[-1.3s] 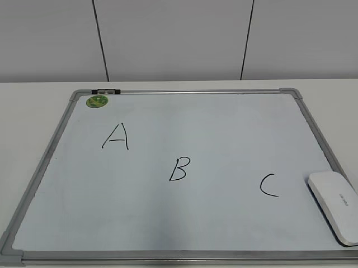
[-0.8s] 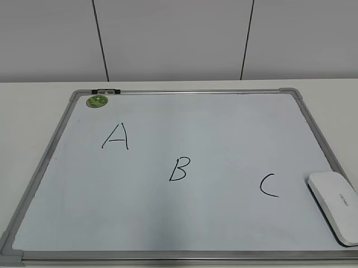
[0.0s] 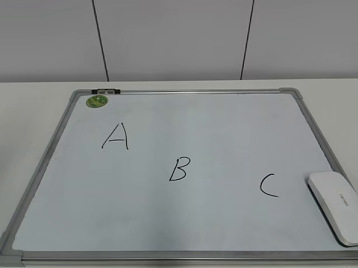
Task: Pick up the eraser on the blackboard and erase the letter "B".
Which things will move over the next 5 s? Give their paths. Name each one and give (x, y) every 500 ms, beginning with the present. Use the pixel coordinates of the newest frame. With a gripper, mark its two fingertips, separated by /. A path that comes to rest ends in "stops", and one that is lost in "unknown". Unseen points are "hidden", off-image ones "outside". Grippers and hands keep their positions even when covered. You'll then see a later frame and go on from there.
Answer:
robot's left gripper: outside outside outside/(3, 122) (22, 134)/(43, 133) (45, 135)/(66, 135) (43, 136)/(63, 137) (46, 146)/(63, 146) (49, 148)/(64, 148) stops

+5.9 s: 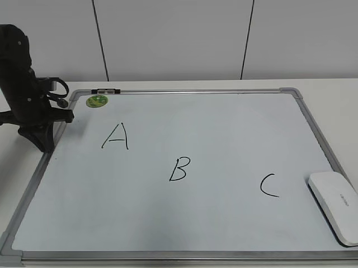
white board eraser: (339, 208) (339, 208) (339, 208) (339, 208) (339, 208) (339, 208) (339, 208) (339, 208) (339, 208) (339, 208) (307, 171)
robot's right gripper: outside outside outside outside (349, 198)/outside (333, 201)/outside (326, 206)/outside (323, 207)/(357, 204) (321, 211)/(352, 209) (324, 212)/(351, 210) (310, 161)/(337, 159)

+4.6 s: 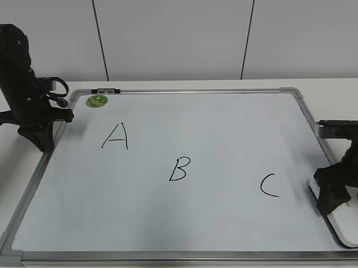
white board eraser: (340, 209) (299, 162) (252, 140) (218, 147) (205, 155) (189, 164) (173, 174) (172, 175) (173, 174) (189, 164) (228, 125)
robot's right gripper: (324, 213)/(352, 210) (297, 153)/(323, 151) (227, 141)/(248, 133) (199, 156)/(219, 146) (187, 163)/(207, 152) (174, 170)/(194, 158) (153, 183)/(175, 170) (155, 182)/(177, 168) (156, 181)/(178, 168) (174, 168)/(196, 158) (216, 126)/(238, 118)

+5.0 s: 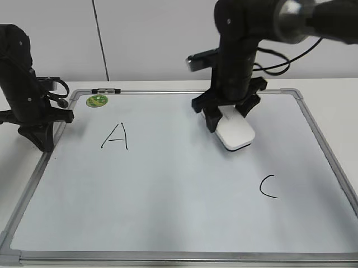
white board eraser: (228, 125) (303, 106) (316, 126) (318, 130) (319, 135) (317, 140) stops
robot's left gripper: (58, 148)/(59, 148) (58, 148)/(59, 148) (58, 148)/(59, 148) (58, 148)/(59, 148) (58, 148)/(59, 148) (58, 148)/(59, 148) (54, 135)/(63, 135) (31, 109)/(62, 109) (19, 69)/(55, 72) outside/(17, 103) outside
robot's right gripper: (216, 126)/(238, 118) (285, 107)/(310, 104) (300, 128)/(325, 127) (303, 135)/(328, 134) (303, 137)/(327, 136) (301, 142)/(326, 142) (299, 125)/(331, 124) (312, 93)/(344, 93) (334, 102)/outside (355, 115)/outside outside

